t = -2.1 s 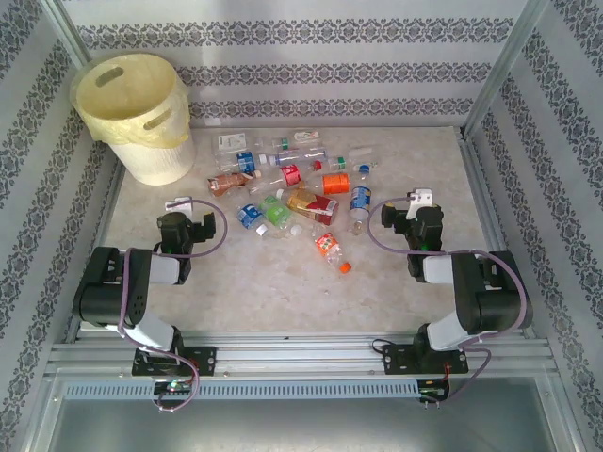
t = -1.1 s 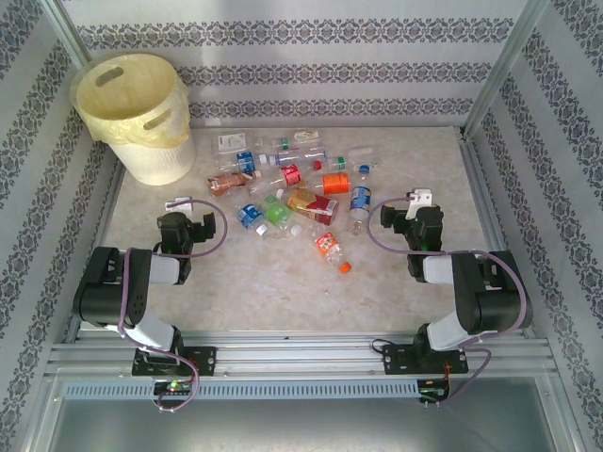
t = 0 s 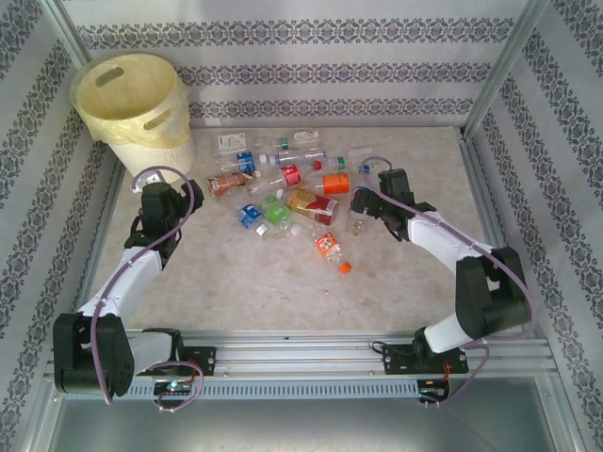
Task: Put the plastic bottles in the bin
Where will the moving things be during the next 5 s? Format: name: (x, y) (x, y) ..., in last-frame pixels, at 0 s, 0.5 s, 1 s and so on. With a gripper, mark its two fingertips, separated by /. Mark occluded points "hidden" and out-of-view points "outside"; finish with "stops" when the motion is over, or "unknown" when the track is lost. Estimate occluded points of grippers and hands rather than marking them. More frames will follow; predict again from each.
white bin with yellow liner: (138, 117) (138, 117) (138, 117) (138, 117) (138, 117) (138, 117) (138, 117) (138, 117) (138, 117) (145, 120) (154, 124)
water bottle with blue cap and label: (360, 201) (361, 200) (367, 200) (357, 166) (334, 154) (310, 153) (251, 117) (179, 69) (113, 53) (137, 80) (160, 95)
robot's left gripper: (161, 203)/(190, 186) (169, 208)/(196, 191) (181, 196)/(209, 180) (236, 172)/(261, 163) (286, 145)/(308, 141) (298, 145)/(315, 139) (300, 131)/(312, 127) (174, 60)/(194, 54) (84, 39)/(103, 26) (123, 73)/(138, 63) (145, 85)/(166, 70)
robot's right gripper: (361, 199)/(392, 206) (348, 211)/(375, 217) (359, 216)/(376, 220) (358, 184)/(374, 187) (315, 178)/(329, 176) (302, 180)/(315, 176) (294, 177)/(314, 166) (328, 164)/(358, 148) (342, 163)/(375, 153) (345, 167)/(378, 158) (341, 169)/(373, 161)

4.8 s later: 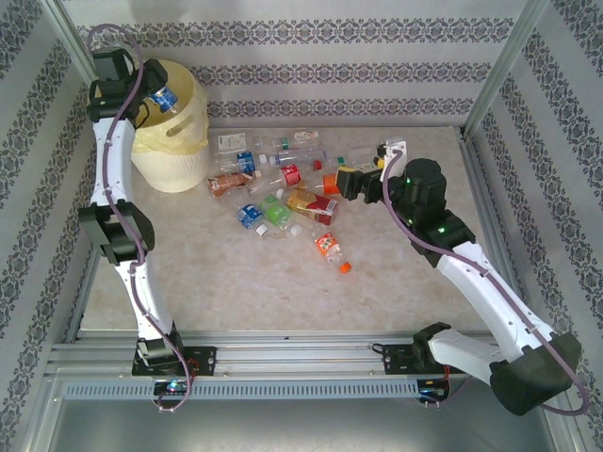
water bottle with blue cap and label: (155, 89) (168, 106) hidden hidden (162, 144) stops
small bottle with orange cap: (330, 248) (330, 248) (330, 248) (330, 248) (331, 243) (329, 219) (316, 185) (307, 176) (301, 172) (264, 153) (214, 117)
robot's left gripper: (140, 83)/(157, 71) (153, 86)/(177, 71) (176, 76)/(206, 67) (213, 130)/(244, 120) (231, 175)/(260, 162) (250, 176)/(274, 165) (283, 181)/(303, 175) (294, 174)/(312, 169) (296, 169)/(308, 165) (265, 154)/(279, 150) (213, 113)/(231, 109)
robot's right gripper: (341, 169)/(373, 160) (348, 174)/(380, 173) (337, 226)/(368, 225) (324, 257)/(351, 252) (329, 261)/(347, 257) (323, 233)/(339, 230) (303, 199)/(316, 197) (292, 192)/(304, 189) (283, 196)/(303, 187) (310, 178)/(338, 165) (349, 173)/(380, 175)

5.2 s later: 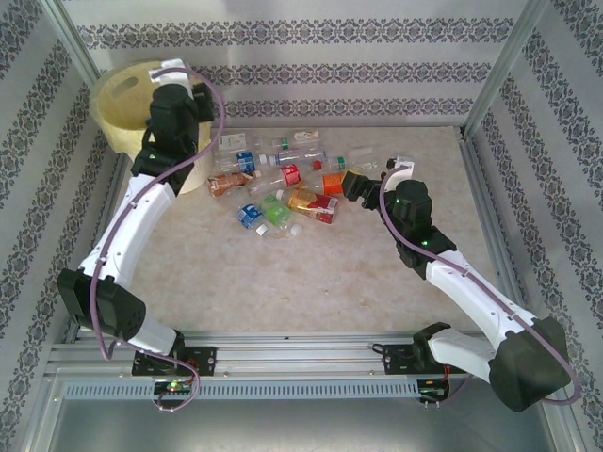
bottle with gold and red label: (310, 204) (310, 204) (310, 204) (310, 204) (310, 204) (310, 204) (310, 204) (310, 204) (308, 205) (312, 193) (326, 164)
robot's left gripper: (177, 87)/(197, 84) (107, 70)/(127, 62) (99, 91)/(114, 79) (99, 108)/(121, 91) (115, 103)/(140, 81) (161, 92)/(188, 72) (181, 123)/(208, 106) (170, 134)/(200, 116) (167, 139)/(198, 121) (184, 142)/(212, 125) (223, 142)/(246, 132)
robot's right gripper: (350, 171)/(381, 175) (349, 172)/(380, 175) (345, 170)/(376, 173) (346, 173)/(376, 178) (347, 176)/(377, 183) (329, 198)/(357, 194) (316, 206)/(338, 189) (315, 217)/(330, 196) (318, 224)/(330, 205) (322, 216)/(334, 201) (324, 192)/(342, 181)

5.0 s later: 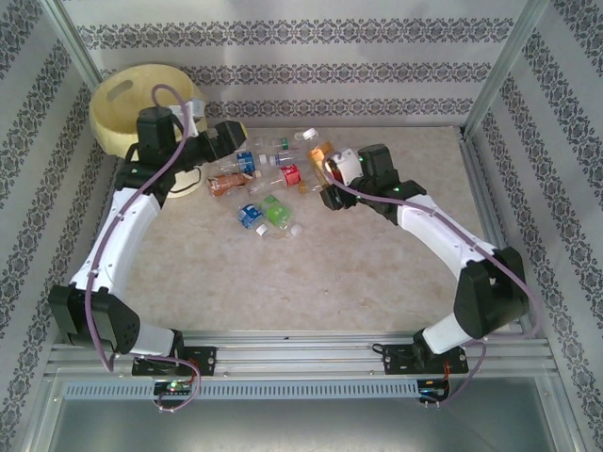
bottle with gold and red label: (326, 164) (326, 165) (319, 166) (312, 168) (305, 169) (255, 139) (203, 111) (149, 85) (159, 99) (165, 110) hidden
robot's left gripper: (222, 142)/(245, 132) (276, 154)/(297, 153) (300, 162)/(322, 160) (306, 160)/(321, 158) (299, 155)/(314, 151) (246, 123)/(262, 116) (182, 87)/(201, 79) (122, 67)/(147, 59) (141, 77)/(164, 73) (162, 91)/(183, 90) (158, 92)/(185, 90)
robot's right gripper: (324, 193)/(342, 182) (315, 191)/(331, 185) (303, 197)/(319, 191) (298, 199)/(314, 193) (297, 197)/(320, 184) (317, 186)/(344, 169) (330, 175)/(362, 161) (331, 174)/(363, 161) (331, 177)/(362, 165) (333, 174)/(364, 164) (335, 173)/(367, 165)

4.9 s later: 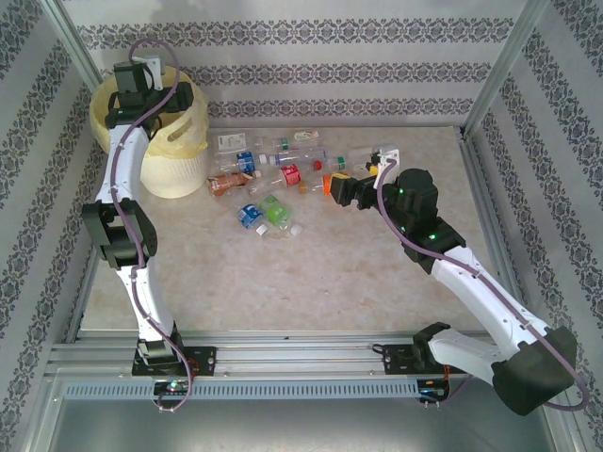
bottle with orange label and gold cap: (326, 185) (326, 185) (326, 185) (326, 185) (326, 185) (325, 182) (327, 181) (332, 178) (325, 167) (315, 164) (305, 161)
robot's left gripper: (158, 92)/(185, 90) (151, 77)/(183, 71) (170, 89)/(193, 77) (193, 130)/(211, 115) (190, 155)/(210, 139) (190, 160)/(212, 145) (209, 165)/(232, 154) (250, 167)/(275, 169) (285, 167)/(307, 183) (298, 164)/(316, 181) (303, 167)/(314, 177)
robot's right gripper: (334, 174)/(366, 166) (349, 169)/(380, 173) (361, 172)/(383, 192) (352, 170)/(362, 196) (340, 175)/(343, 197) (338, 171)/(340, 190) (341, 173)/(343, 189) (346, 157)/(354, 171) (330, 151)/(340, 159) (310, 144)/(319, 149) (304, 143)/(313, 148)

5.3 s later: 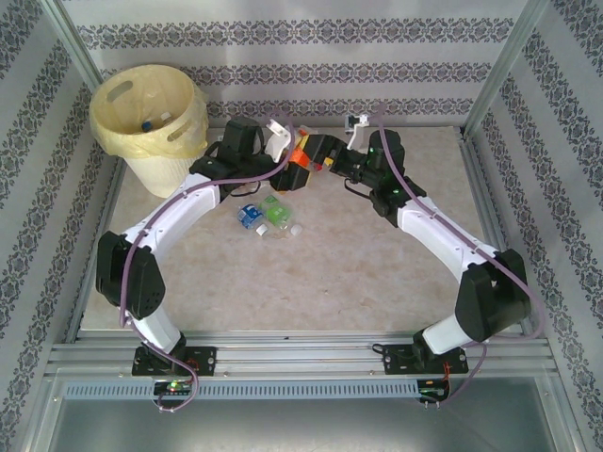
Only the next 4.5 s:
bottle with orange label and gold cap: (299, 159) (254, 135) (168, 90) (139, 81) (115, 81) (109, 98) hidden hidden hidden hidden
robot's left gripper: (299, 164)/(310, 174) (250, 146)/(267, 151) (162, 104)/(184, 100) (122, 81)/(142, 72) (115, 95)/(132, 84) (110, 114)/(132, 96) (119, 104)/(150, 80) (195, 161)/(226, 142) (211, 201)/(237, 182) (219, 207)/(240, 186)
robot's right gripper: (302, 141)/(315, 148) (330, 128)/(346, 138) (338, 134)/(353, 143) (340, 135)/(356, 142) (340, 140)/(357, 146) (340, 143)/(357, 150) (342, 143)/(361, 152) (349, 146)/(369, 157) (333, 155)/(357, 159) (313, 174)/(341, 162)

